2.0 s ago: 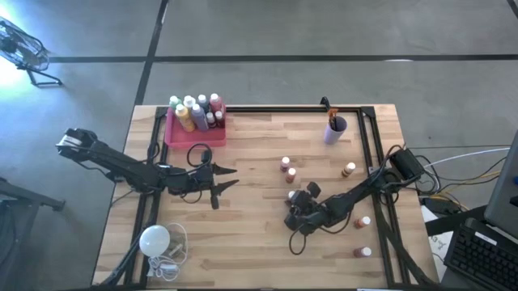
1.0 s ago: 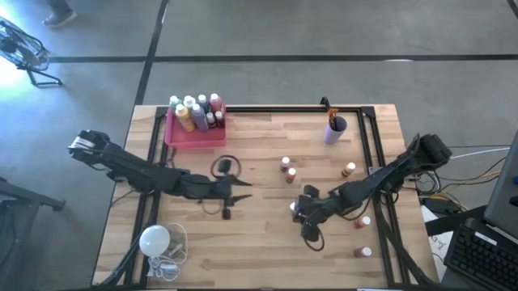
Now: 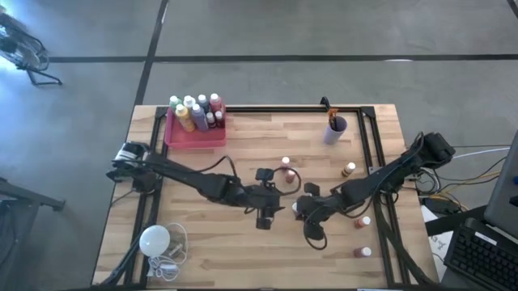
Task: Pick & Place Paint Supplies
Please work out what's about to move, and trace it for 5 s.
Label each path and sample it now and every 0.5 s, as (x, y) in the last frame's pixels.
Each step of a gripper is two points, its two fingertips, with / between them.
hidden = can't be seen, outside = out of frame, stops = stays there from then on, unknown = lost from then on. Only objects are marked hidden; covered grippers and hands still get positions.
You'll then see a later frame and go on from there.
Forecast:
small pink paint bottle: (295, 210) (293, 210) hidden hidden hidden (276, 209) stops
robot's right gripper: (296, 219)/(296, 213) (292, 216)/(292, 210) (289, 210)/(289, 204) (285, 211)/(285, 205) (283, 212)/(282, 206) (282, 213)/(282, 207) (282, 213)/(282, 207) (281, 211)/(281, 205) (281, 211)/(281, 204) (282, 211)/(281, 205) (282, 215)/(281, 206)

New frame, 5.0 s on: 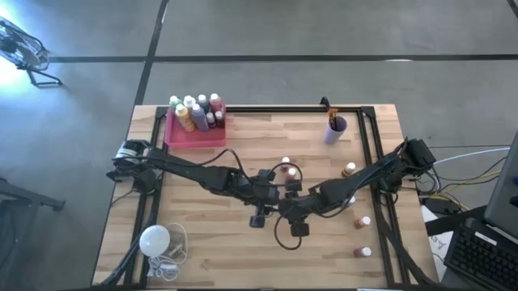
small pink paint bottle: (275, 208) (268, 197) (246, 173) (224, 148) (216, 132) hidden hidden hidden hidden hidden hidden
robot's left gripper: (280, 203)/(279, 211) (267, 189)/(266, 196) (242, 163)/(244, 170) (220, 141)/(224, 147) (214, 126)/(219, 131) (215, 122)/(220, 126) (215, 122)/(220, 125) (216, 122)/(222, 125) (217, 121)/(222, 123) (215, 118)/(222, 121) (216, 115)/(224, 119)
robot's right gripper: (282, 215)/(281, 206) (288, 215)/(288, 203) (290, 215)/(291, 202) (290, 210)/(292, 199) (295, 204)/(296, 194) stops

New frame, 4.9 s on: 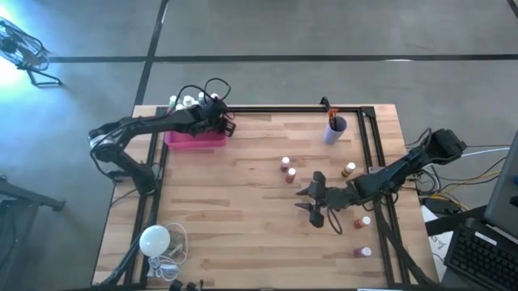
robot's left gripper: (216, 117)/(224, 121) (219, 107)/(228, 111) (235, 116)/(242, 122) (250, 136)/(254, 145) stops
robot's right gripper: (295, 204)/(296, 195) (295, 204)/(296, 195) (295, 206)/(296, 197) (300, 196)/(302, 189) (299, 190)/(304, 180) (298, 191)/(303, 179) (294, 192)/(298, 181) (290, 190)/(296, 179) (288, 185)/(295, 174) (286, 183)/(292, 174) (284, 183)/(291, 172)

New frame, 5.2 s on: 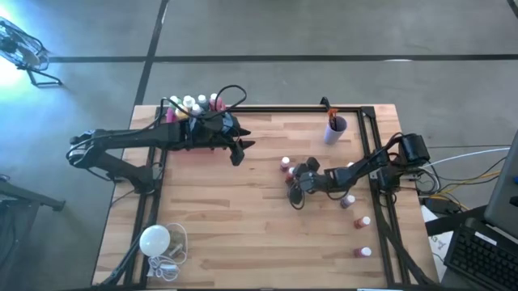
small red-orange paint bottle: (291, 175) (290, 175) (290, 178) (290, 184) (290, 188) (290, 192) stops
robot's left gripper: (250, 133)/(254, 142) (250, 133)/(254, 142) (250, 133)/(254, 142) (248, 136)/(253, 145) (255, 149)/(257, 158) (268, 175)/(266, 186) (281, 180)/(279, 192) (289, 184)/(286, 194) (292, 187)/(289, 198) stops
robot's right gripper: (285, 181)/(291, 172) (287, 179)/(290, 175) (285, 186)/(288, 181) (286, 191)/(288, 186) (287, 196)/(288, 190) (288, 201)/(288, 195) stops

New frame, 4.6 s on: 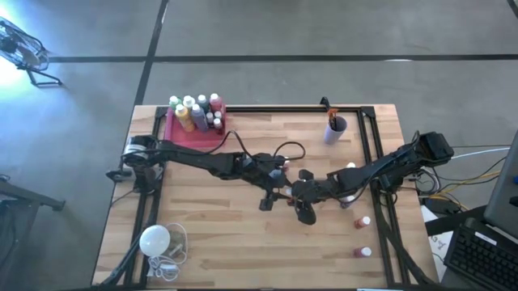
small red-orange paint bottle: (290, 196) (289, 196) (288, 196) (287, 196) (287, 196) (287, 196) (283, 193) (279, 189) (265, 178) (244, 161) (226, 144)
robot's left gripper: (293, 187)/(290, 198) (293, 187)/(290, 198) (292, 187)/(290, 198) (292, 188)/(290, 197) (293, 188)/(291, 198) (292, 190)/(290, 197) (292, 190)/(290, 197) (286, 187)/(285, 194) (269, 175)/(269, 182) (249, 157)/(251, 164) (228, 135)/(232, 141)
robot's right gripper: (288, 204)/(289, 198) (288, 204)/(288, 198) (286, 204)/(286, 198) (286, 204)/(286, 198) (287, 204)/(287, 198) (287, 204)/(287, 198) (287, 205)/(287, 198) (292, 208)/(293, 195) (298, 205)/(302, 191) (293, 198)/(298, 184) (289, 196)/(295, 180)

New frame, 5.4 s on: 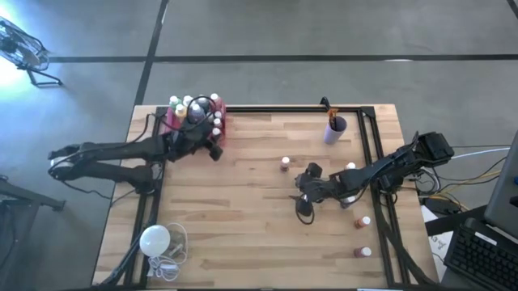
small red-orange paint bottle: (215, 137) (209, 130) (208, 129) (210, 129) (210, 128) (210, 128) hidden hidden hidden hidden hidden
robot's left gripper: (216, 128)/(220, 133) (207, 123)/(212, 126) (205, 122)/(211, 125) (207, 122)/(213, 125) (207, 121)/(213, 123) (206, 121)/(213, 123) (209, 118)/(216, 122) (210, 115)/(217, 119) (213, 109)/(221, 112) (234, 120)/(237, 126) (239, 130)/(240, 136)

